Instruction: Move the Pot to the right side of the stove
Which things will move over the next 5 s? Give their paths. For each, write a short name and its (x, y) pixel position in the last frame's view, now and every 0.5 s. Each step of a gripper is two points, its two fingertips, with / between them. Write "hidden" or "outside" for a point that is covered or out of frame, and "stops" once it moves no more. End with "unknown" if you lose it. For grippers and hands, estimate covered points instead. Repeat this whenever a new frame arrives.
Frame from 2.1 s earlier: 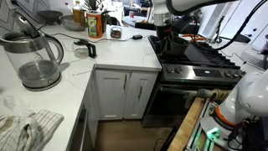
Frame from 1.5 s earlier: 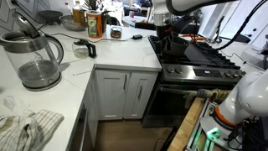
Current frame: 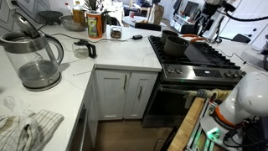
gripper: (195, 28)/(200, 35) (199, 34)/(205, 39) (198, 33)/(205, 38) (198, 30)/(205, 34) (197, 32)/(205, 37) (194, 36)/(202, 40) (193, 35)/(201, 39) (190, 39)/(199, 43) (190, 42)/(197, 45) (189, 42)/(192, 44) (189, 42)/(192, 43)

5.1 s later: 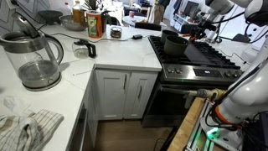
large gray pot with orange handle: (178, 45) (180, 45) (183, 43) (193, 41) (202, 41) (204, 41) (205, 40) (207, 40) (208, 40) stops
gripper: (189, 41)/(192, 43) (191, 40)/(194, 41) (193, 38)/(196, 39) (205, 38)/(209, 39) (216, 40)/(219, 41) (218, 41)/(220, 41) (220, 39)/(222, 39) (222, 39)/(223, 39) (222, 38)/(222, 38) stops

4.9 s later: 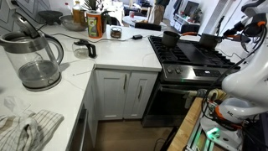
gripper: (223, 39)/(221, 39) (221, 39)/(219, 39) (215, 41)/(213, 41) (217, 43)/(215, 43) (222, 44)/(219, 44) (221, 43)/(218, 43) (219, 43)/(217, 42) (220, 41)/(215, 41) (223, 34)/(218, 35) (212, 28)/(209, 31) (201, 33)/(200, 36)

